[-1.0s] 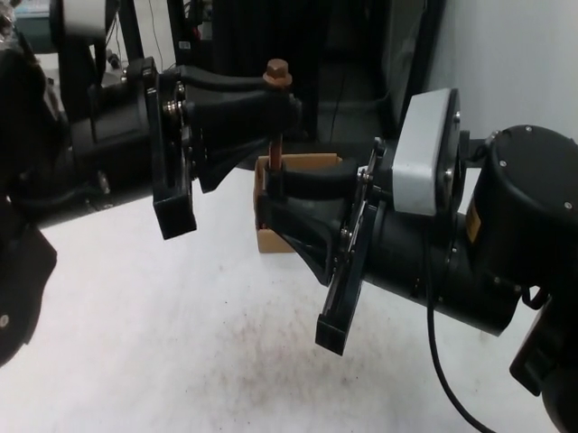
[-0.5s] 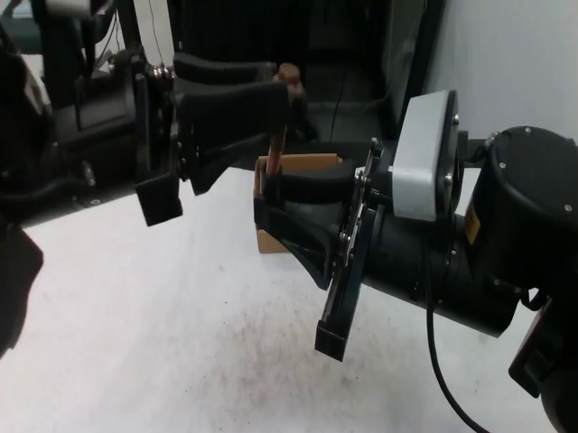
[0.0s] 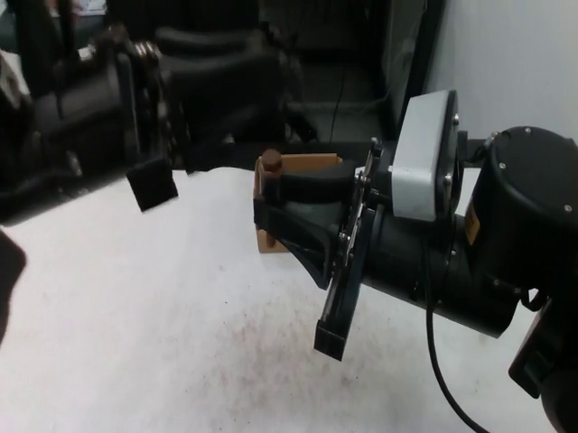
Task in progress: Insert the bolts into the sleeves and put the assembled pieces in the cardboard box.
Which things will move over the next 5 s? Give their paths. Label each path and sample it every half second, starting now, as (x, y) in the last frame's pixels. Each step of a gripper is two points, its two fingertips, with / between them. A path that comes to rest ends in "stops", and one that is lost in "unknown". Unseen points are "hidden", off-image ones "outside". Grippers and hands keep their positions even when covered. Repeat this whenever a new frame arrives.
rusty bolt: (271, 197) (344, 126) (322, 146) (303, 170) (299, 201) (300, 216) stops
black sleeve: (271, 198) (344, 125) (322, 143) (302, 165) (299, 198) (301, 216) stops
left gripper: (284, 70)/(266, 41) (186, 96)/(166, 82) (156, 240)/(139, 233) (152, 285)/(135, 279) (149, 286)/(132, 279) (104, 250)/(87, 246) (57, 256)/(42, 256) (77, 338)/(63, 339) (76, 381)/(63, 382) (77, 416)/(64, 418) (104, 427)/(72, 431)
right gripper: (256, 212)/(263, 184) (328, 130)/(337, 115) (313, 144)/(324, 136) (296, 167)/(307, 160) (296, 180)/(303, 169) (365, 159)/(364, 134) (454, 124)/(445, 83) outside outside (553, 416)/(567, 412) (550, 414)/(564, 409)

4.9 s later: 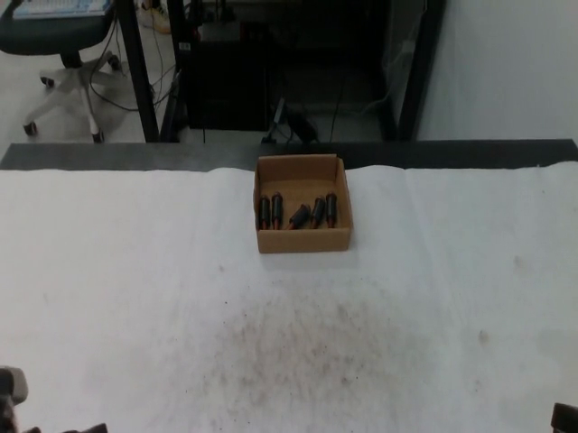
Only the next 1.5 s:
left gripper: (104, 427)/(72, 431) outside outside (94, 397)/(83, 394)
right gripper: (553, 413)/(567, 409) (541, 419)/(550, 410) (542, 415)/(552, 405) (544, 411)/(553, 401)

